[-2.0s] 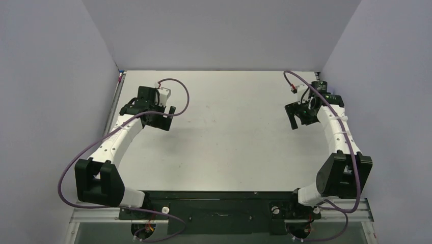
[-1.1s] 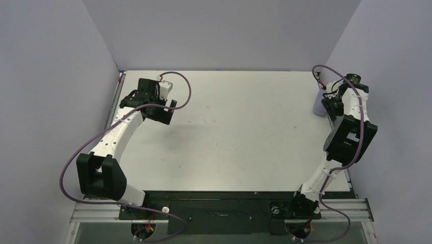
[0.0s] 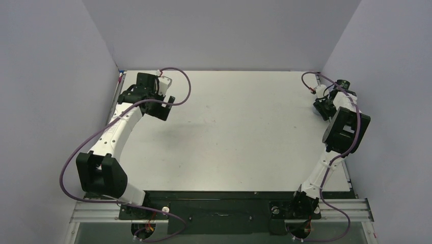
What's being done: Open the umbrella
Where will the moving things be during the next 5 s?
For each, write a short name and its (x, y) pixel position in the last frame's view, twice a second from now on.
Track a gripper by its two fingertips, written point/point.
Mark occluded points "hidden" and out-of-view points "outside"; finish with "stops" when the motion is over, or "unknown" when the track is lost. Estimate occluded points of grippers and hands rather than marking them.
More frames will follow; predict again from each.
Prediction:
lavender zippered umbrella case: (323, 101) (323, 101) (323, 101) hidden hidden (263, 122) (219, 134) (215, 133) (213, 131) (216, 133) (228, 139)
robot's left gripper: (147, 108)/(165, 115) (147, 104)/(165, 113) (147, 105)/(165, 114) (147, 105)/(165, 114) (148, 105)/(166, 114) (146, 111)/(164, 117) (148, 118)/(164, 117) (159, 128)/(173, 123) (172, 126)/(186, 131) (184, 136)/(196, 142) (194, 143)/(203, 148)
robot's right gripper: (324, 118)/(331, 115) (325, 115)/(328, 113) (327, 112)/(327, 112) (310, 114)/(310, 114) (289, 116)/(289, 116) (248, 124)/(248, 124) (210, 142)/(210, 137) (214, 120)/(219, 109) (206, 124)/(211, 116) (210, 135)/(212, 127) (226, 141)/(227, 134)

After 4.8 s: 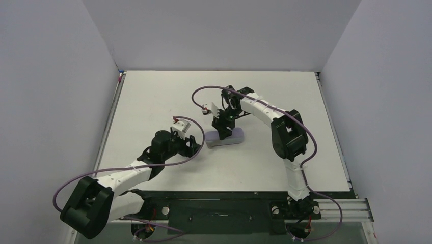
lavender zippered umbrella case: (225, 137) (235, 143) (238, 143) (238, 143) (238, 143) (238, 142) (238, 142) (238, 143) (238, 141) (240, 138) (241, 135)
robot's left gripper: (191, 140)/(201, 146) (202, 147)/(210, 154) (212, 149)/(218, 156) (220, 150)/(223, 154) (221, 149)/(221, 149) (219, 148)/(219, 148) (217, 147)/(217, 147) (214, 144)/(214, 144) (216, 142)/(216, 142) (221, 150)/(221, 150) (230, 152)/(230, 152)
robot's right gripper: (220, 139)/(221, 132) (238, 146)/(237, 135) (245, 142)/(245, 130) (244, 145)/(245, 136) (245, 145)/(246, 138) (246, 145)/(246, 138) (248, 145)/(246, 138) (249, 146)/(247, 139) (249, 141)/(246, 135) (255, 125)/(261, 117) (250, 132)/(260, 133)

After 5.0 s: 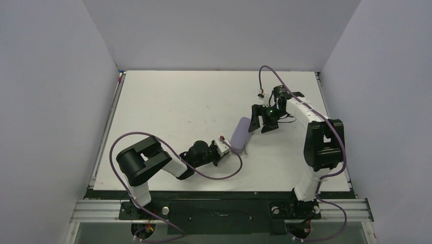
lavender zippered umbrella case: (241, 135) (240, 133) (238, 134) (237, 137) (240, 148) (243, 143) (246, 139) (245, 137) (242, 137) (233, 129) (233, 129)
robot's left gripper: (230, 152)/(230, 152) (233, 152)/(233, 152) (227, 151)/(227, 151) (226, 144)/(226, 144) (225, 137)/(225, 137) (222, 147)/(222, 147) (230, 150)/(230, 150) (232, 153)/(232, 153) (232, 154)/(232, 154) (223, 146)/(223, 146) (227, 149)/(227, 149)
robot's right gripper: (249, 131)/(259, 132) (240, 136)/(248, 138) (242, 137)/(243, 137) (241, 140)/(242, 139) (245, 152)/(246, 151) (244, 133)/(251, 127) (253, 133)/(266, 131) (245, 135)/(258, 138) (246, 139)/(251, 141) (253, 144)/(255, 144) (245, 131)/(255, 134)

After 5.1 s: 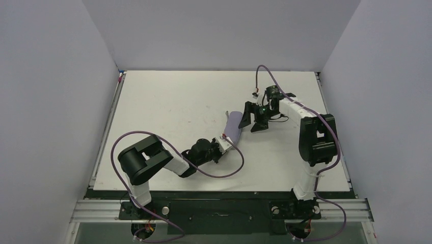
lavender zippered umbrella case: (233, 129) (231, 129) (232, 130) (235, 135) (239, 137) (238, 138) (233, 140) (228, 142) (229, 144) stops
lavender folding umbrella: hidden hidden hidden hidden hidden hidden (234, 141) (227, 143) (222, 145) (222, 146) (226, 142)
robot's left gripper: (229, 149)/(229, 149) (230, 149)/(230, 149) (225, 149)/(225, 149) (224, 144)/(224, 144) (225, 136)/(225, 136) (211, 129)/(222, 138) (204, 123)/(218, 125) (213, 126)/(226, 123) (207, 134)/(218, 131) (208, 133)/(218, 130) (197, 133)/(208, 128)
robot's right gripper: (239, 128)/(249, 131) (232, 130)/(235, 131) (235, 130)/(236, 131) (238, 136)/(238, 136) (241, 138)/(241, 137) (239, 136)/(243, 135) (229, 139)/(234, 138) (225, 140)/(229, 138) (233, 143)/(239, 141) (218, 145)/(227, 141) (225, 142)/(228, 141)

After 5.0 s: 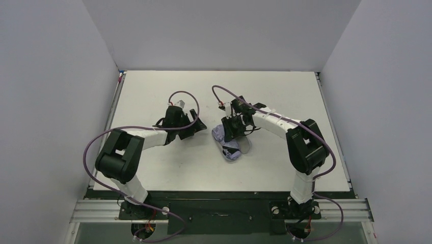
lavender zippered umbrella case: (232, 142) (252, 135) (272, 127) (285, 122) stops
lavender folding umbrella: (226, 142) (251, 132) (276, 121) (281, 102) (255, 69) (232, 55) (232, 56) (237, 58) (241, 61) (248, 72) (248, 73)
robot's left gripper: (195, 133)/(207, 127) (187, 127)/(201, 123) (181, 117)/(196, 118) (174, 109)/(190, 112) (187, 95)/(200, 101) (213, 85)/(223, 94) (222, 93)/(222, 93) (218, 106)/(218, 106) (207, 89)/(220, 100) (222, 79)/(236, 89) (229, 86)/(240, 93)
robot's right gripper: (227, 141)/(229, 140) (271, 128)/(273, 128) (291, 123)/(293, 122) (290, 105)/(292, 104) (263, 73)/(265, 73) (231, 57)/(233, 57) (232, 56)/(234, 56) (240, 54)/(242, 54) (242, 57)/(244, 57) (247, 69)/(250, 70) (248, 69)/(251, 70)

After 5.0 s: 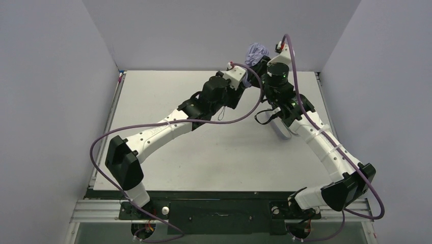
lavender folding umbrella: (248, 73) (251, 76) (254, 78) (252, 82) (250, 80) (248, 81) (240, 91) (234, 93) (226, 100) (222, 101) (221, 98)
robot's left gripper: (228, 87)/(239, 93) (227, 100)/(235, 106) (222, 115)/(229, 120) (222, 119)/(229, 124) (216, 133)/(222, 138) (215, 130)/(225, 137) (221, 101)/(236, 114) (214, 76)/(224, 84) (229, 78)/(237, 86) (226, 81)/(228, 82) (226, 79)/(229, 81)
robot's right gripper: (249, 69)/(251, 69) (255, 67)/(257, 68) (264, 62)/(266, 63) (263, 63)/(265, 64) (268, 52)/(270, 53) (265, 50)/(268, 51) (253, 61)/(256, 61) (248, 53)/(249, 54) (235, 65)/(235, 65) (240, 65)/(244, 64) (241, 71)/(250, 69)

